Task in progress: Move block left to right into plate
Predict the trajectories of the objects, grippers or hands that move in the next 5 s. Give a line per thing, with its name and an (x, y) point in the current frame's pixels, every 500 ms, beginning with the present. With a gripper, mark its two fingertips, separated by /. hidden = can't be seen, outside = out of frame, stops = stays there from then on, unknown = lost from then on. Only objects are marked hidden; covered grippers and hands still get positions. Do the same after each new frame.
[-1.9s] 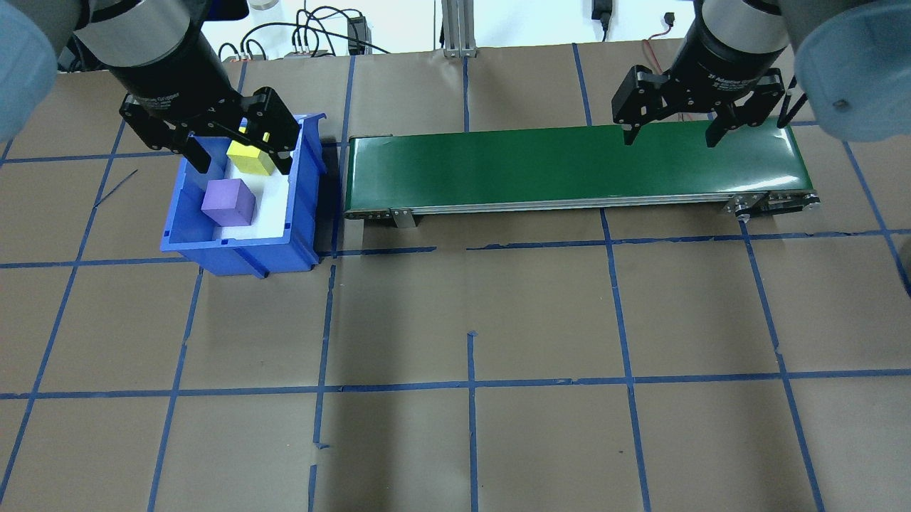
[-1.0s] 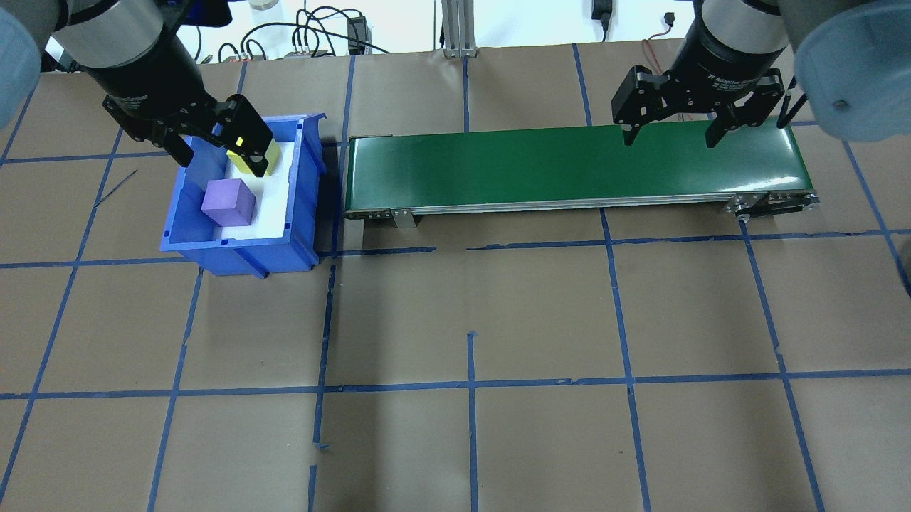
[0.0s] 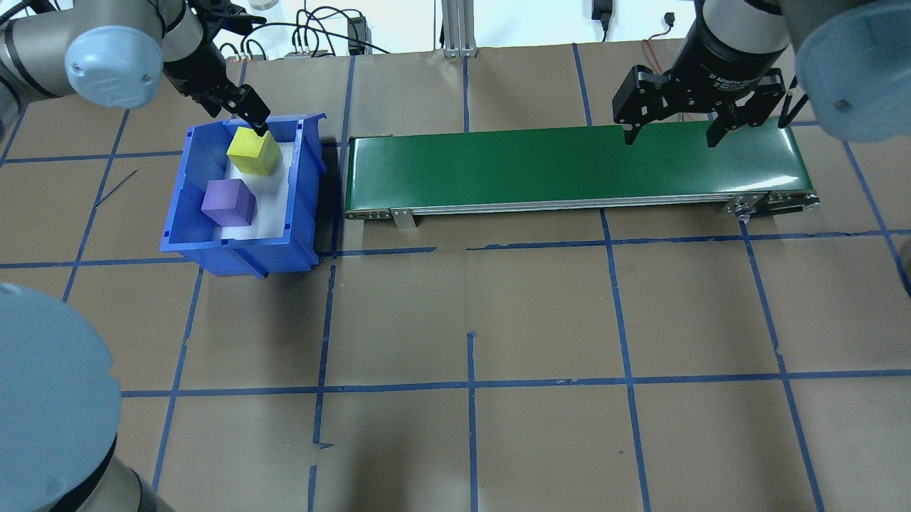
yellow block: (252, 152) (252, 152) (252, 152) (251, 152) (247, 145) (231, 128) (298, 121) (359, 155) (397, 171) (417, 169) (436, 168)
robot's left gripper: (218, 112)/(262, 130) (235, 120)/(274, 140) (234, 123)/(271, 145) (250, 140)/(269, 151) (247, 134)/(266, 146) (225, 112)/(248, 122) (291, 107)/(316, 115) (362, 144)/(406, 156) (364, 144)/(412, 158) (326, 124)/(376, 136) (249, 125)/(288, 149)

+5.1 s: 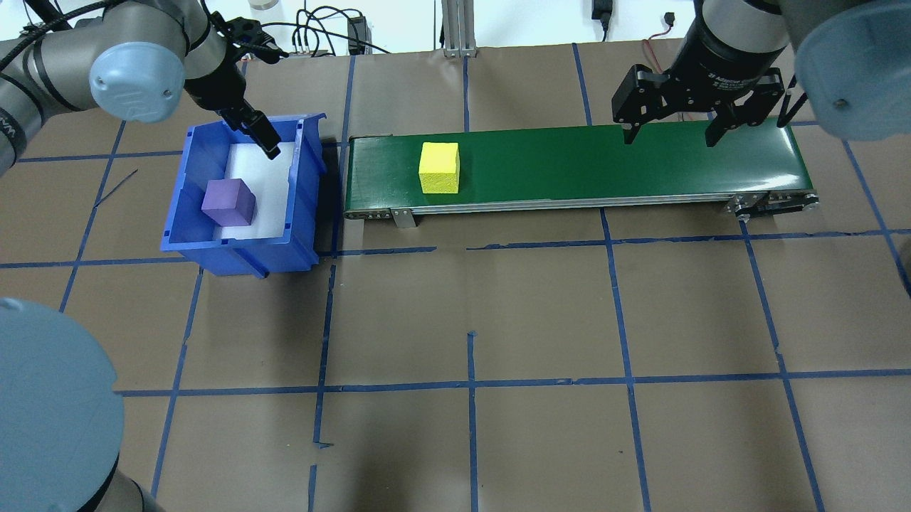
yellow block: (440, 168) (459, 168) (480, 166) (500, 165) (519, 163) (539, 162) (558, 162) (577, 161) (598, 159) (616, 159) (636, 158)
purple block: (228, 202) (228, 202) (228, 202) (228, 203) (229, 205) (230, 174) (278, 151) (347, 152) (371, 161) (388, 162) (407, 162)
robot's left gripper: (239, 127)/(274, 154) (229, 136)/(239, 176) (231, 148)/(215, 188) (231, 183)/(211, 221) (234, 206)/(226, 224) (232, 176)/(225, 194) (288, 123)/(284, 144) (358, 142)/(355, 161) (377, 142)/(370, 184) (369, 123)/(363, 169) (330, 106)/(343, 158)

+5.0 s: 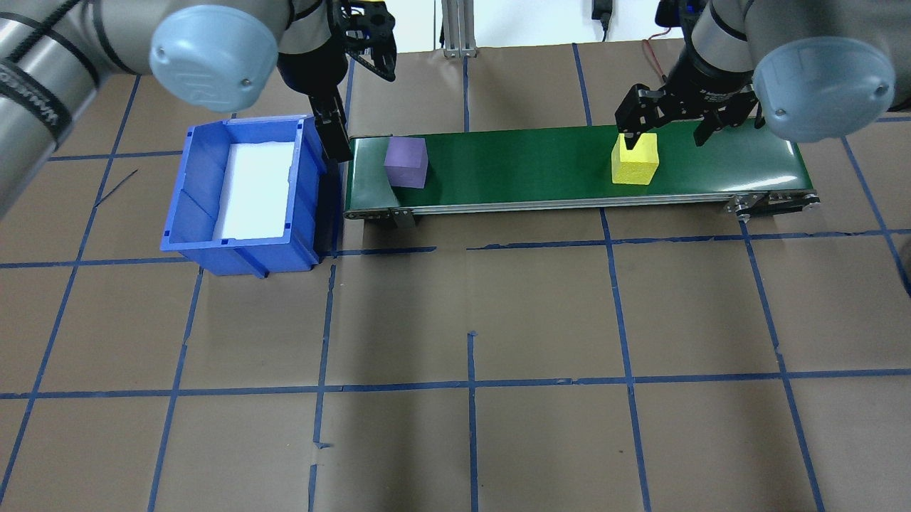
yellow block: (635, 158) (654, 158) (673, 156) (694, 155) (712, 155) (803, 151) hidden hidden hidden hidden hidden
purple block: (406, 162) (425, 162) (444, 161) (463, 159) (482, 159) (502, 158) (521, 157) (541, 156) (561, 155) (581, 154) (602, 152)
robot's left gripper: (334, 106)/(344, 158) (268, 117)/(315, 159) (235, 130)/(307, 145) (227, 133)/(302, 140) (206, 129)/(281, 135) (198, 129)/(272, 134) (201, 132)/(274, 138) (201, 130)/(274, 135) (200, 132)/(273, 138) (202, 154)/(274, 160) (188, 180)/(262, 186)
robot's right gripper: (630, 143)/(694, 141) (665, 127)/(720, 131) (671, 124)/(721, 134) (667, 134)/(707, 143) (694, 149)/(699, 149) (793, 145)/(800, 143) outside outside outside outside outside

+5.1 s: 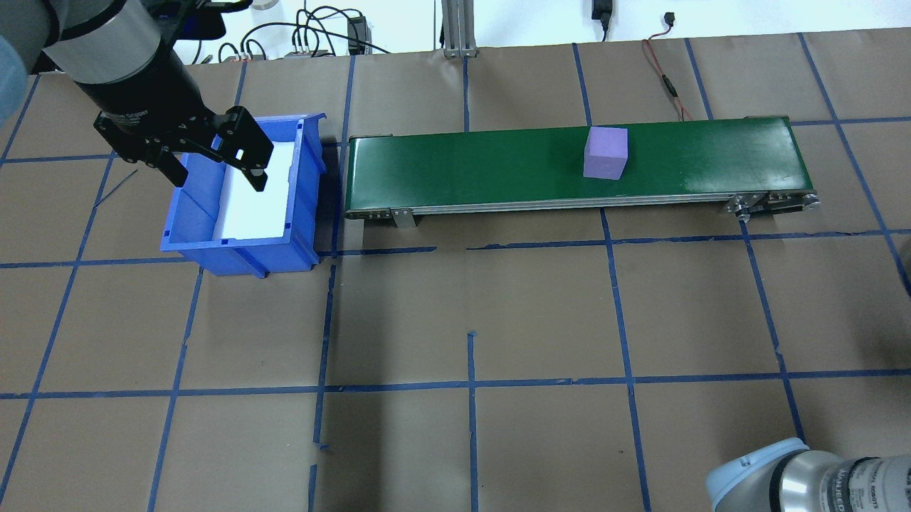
purple block: (606, 152) (626, 152) (646, 151) (665, 150) (686, 149) (702, 149) (730, 147) (801, 160) (905, 196) hidden hidden
robot's left gripper: (183, 181)/(258, 186) (167, 184)/(241, 185) (163, 181)/(238, 182) (165, 180)/(239, 180) (172, 184)/(244, 185) (173, 184)/(245, 185) (171, 184)/(243, 184) (168, 182)/(241, 182) stops
robot's right gripper: outside outside (774, 179)/(827, 191) (713, 139)/(761, 156) (687, 124)/(730, 143) (684, 139)/(704, 148) (708, 143)/(726, 146) (782, 144)/(803, 139) (895, 190)/outside outside outside

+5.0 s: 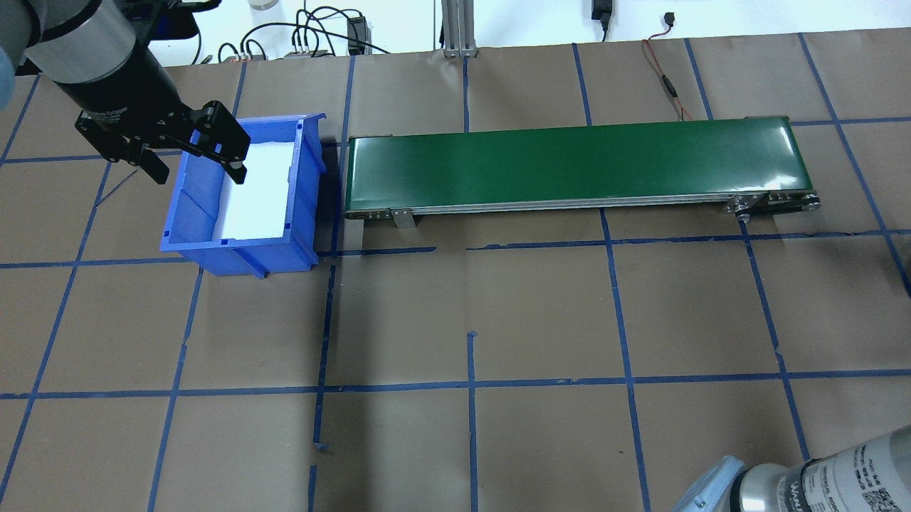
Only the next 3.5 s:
robot's left gripper: (166, 178)/(239, 179) (166, 177)/(239, 178) (164, 174)/(238, 175) (164, 174)/(237, 174) (164, 171)/(238, 172) (164, 170)/(238, 171) (161, 166)/(236, 167) (164, 159)/(239, 160)
robot's right gripper: outside outside outside (860, 174)/outside (769, 128)/(846, 112) (662, 138)/(740, 128) (645, 142)/(723, 134) (629, 139)/(703, 133)

